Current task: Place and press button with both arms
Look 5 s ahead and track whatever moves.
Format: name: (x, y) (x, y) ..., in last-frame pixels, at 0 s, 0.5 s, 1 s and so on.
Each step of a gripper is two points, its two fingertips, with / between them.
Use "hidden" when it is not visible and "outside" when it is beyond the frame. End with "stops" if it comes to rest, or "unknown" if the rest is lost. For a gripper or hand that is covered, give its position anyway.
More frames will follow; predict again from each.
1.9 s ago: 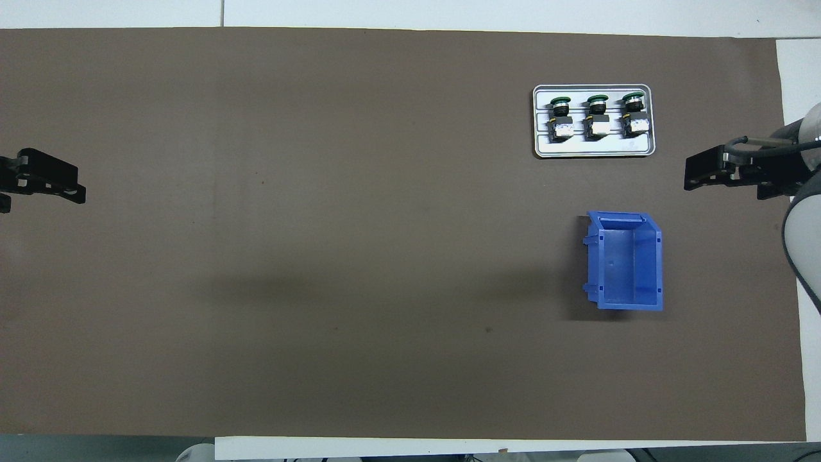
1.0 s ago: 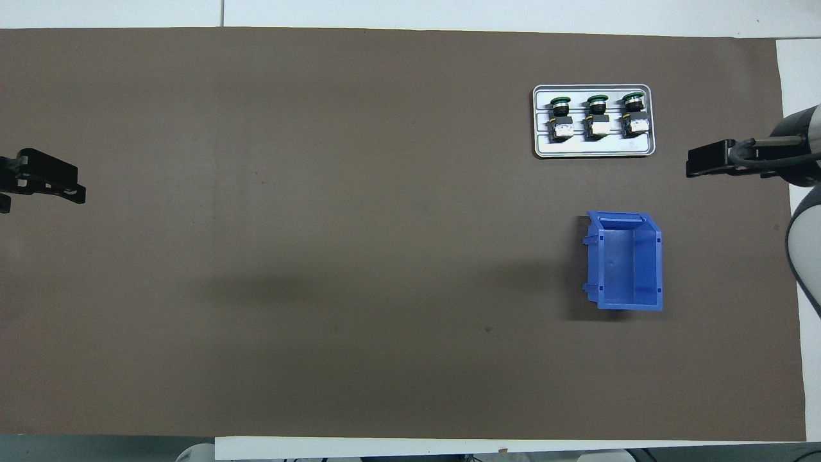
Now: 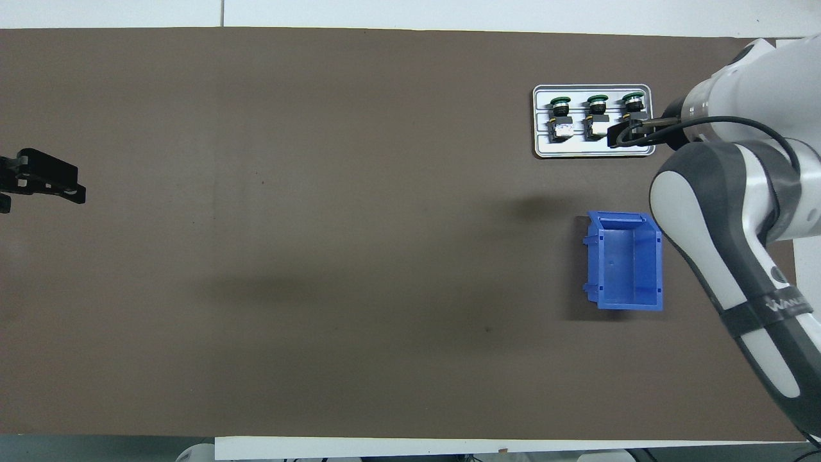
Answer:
robot's right gripper: (666, 138)/(611, 141) (620, 127)/(573, 132) (604, 123)/(561, 131) (599, 104)/(557, 112) (579, 91)/(539, 99) (578, 92)/(540, 100) (578, 94)/(541, 101) (571, 99)/(544, 104) (566, 100)/(548, 103) (568, 100)/(550, 104) (587, 83)/(567, 85)

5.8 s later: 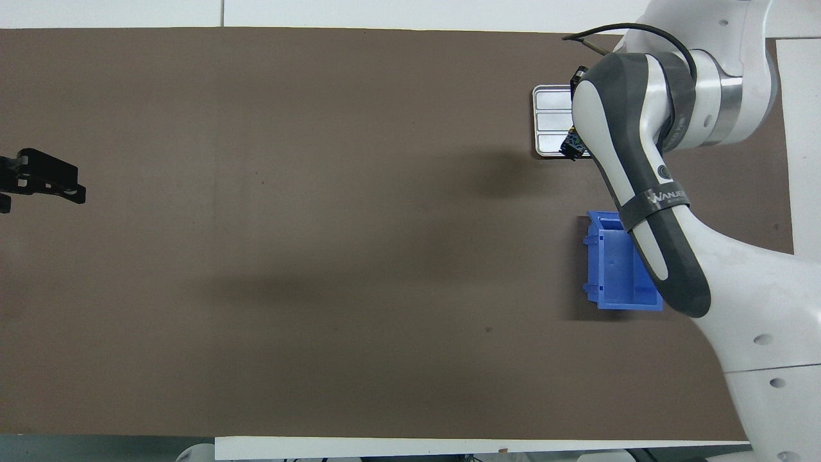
robot's right gripper: (600, 128)/(581, 117) (555, 149)/(539, 133) (510, 164)/(499, 145) (484, 181)/(473, 163) (466, 217)/(458, 199) (467, 225)/(461, 207) (455, 230)/(450, 211) (436, 240)/(431, 221) (439, 238)/(434, 219) (438, 240)/(433, 222) (442, 248)/(433, 213)

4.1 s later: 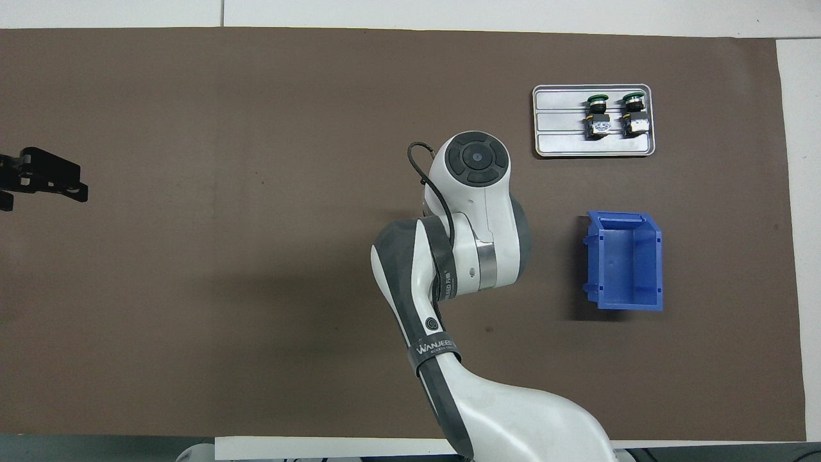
robot's left gripper: (77, 193)/(6, 203) (77, 193)/(6, 202) (77, 191)/(6, 201) (102, 164)/(38, 200) (218, 146)/(196, 208) (365, 172)/(372, 224) (409, 190)/(420, 235) (417, 200)/(429, 242) (428, 212)/(439, 252) (425, 219)/(434, 252) (426, 226)/(430, 240)
robot's right gripper: (439, 238)/(434, 219) (438, 241)/(433, 222) (442, 248)/(433, 212) (509, 210)/(478, 177) (633, 169)/(587, 143) (769, 170)/(706, 156) (808, 190)/(734, 181) (780, 193)/(703, 189) (782, 191)/(705, 186) (787, 193)/(710, 187) (790, 194)/(713, 188)

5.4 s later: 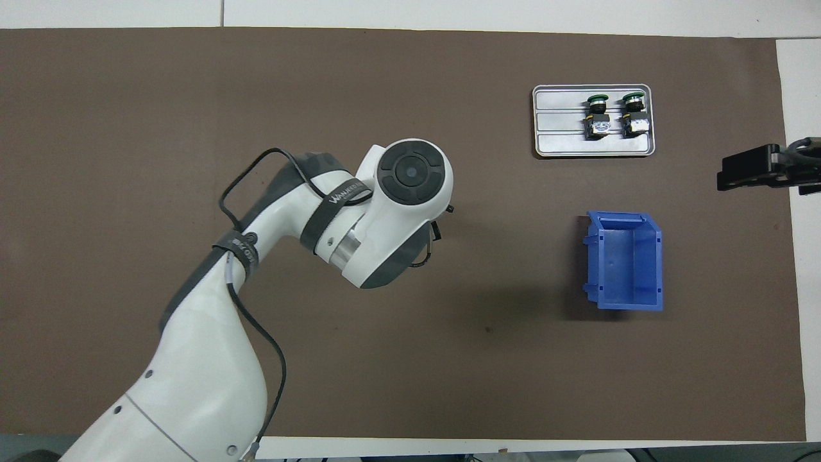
green push button: hidden (402, 167) (409, 166) (404, 186) (402, 198) (400, 200) (399, 200) (396, 201) (388, 204) stops
robot's left gripper: (420, 199)/(425, 215) (402, 157)/(406, 175) (410, 158)/(413, 175) (402, 179)/(405, 195) (406, 184)/(408, 201) (406, 189)/(408, 205) (403, 190)/(405, 205) (402, 189)/(405, 204) (390, 177)/(397, 216) (379, 175)/(385, 219) (345, 174)/(345, 219)
robot's right gripper: (798, 186)/(722, 182) outside/(769, 179) outside/(783, 177) outside/(774, 184) stops

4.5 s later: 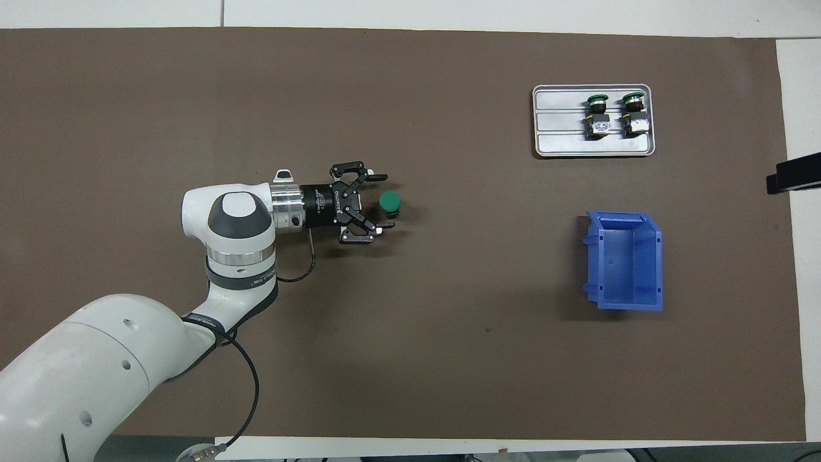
robot's left gripper: (380, 176)/(386, 219) (346, 174)/(347, 219) (301, 159)/(288, 207) (316, 148)/(290, 195) (335, 151)/(297, 189) (367, 164)/(353, 171) (386, 184)/(386, 184) (389, 189)/(389, 190) (392, 201)/(391, 201) stops

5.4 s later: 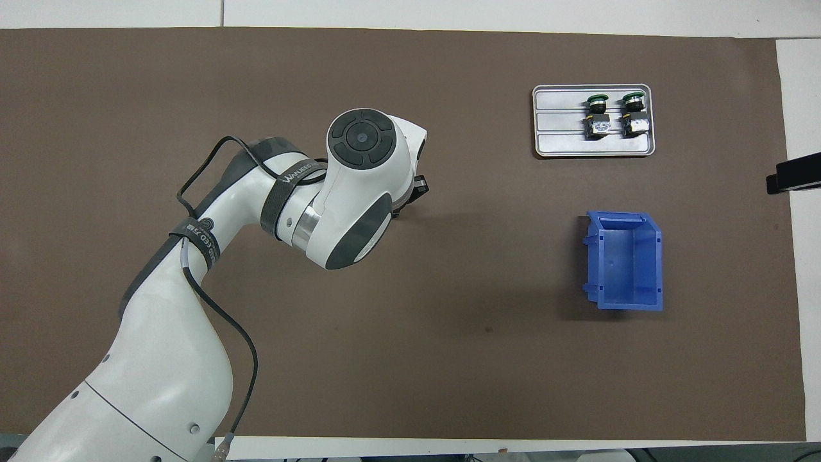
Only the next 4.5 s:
robot's left gripper: (393, 205)/(393, 205) (395, 203)/(391, 204) (391, 185)/(378, 191) (319, 133)/(269, 166) (141, 142)/(78, 166) (72, 190)/outside (66, 210)/outside stops
robot's right gripper: outside/(774, 185) outside/(774, 185) outside/(774, 185) outside/(774, 185) outside/(774, 185) outside/(773, 198) outside/(784, 217) (745, 168)/(674, 173) (622, 148)/(562, 147) (523, 146)/(471, 144)

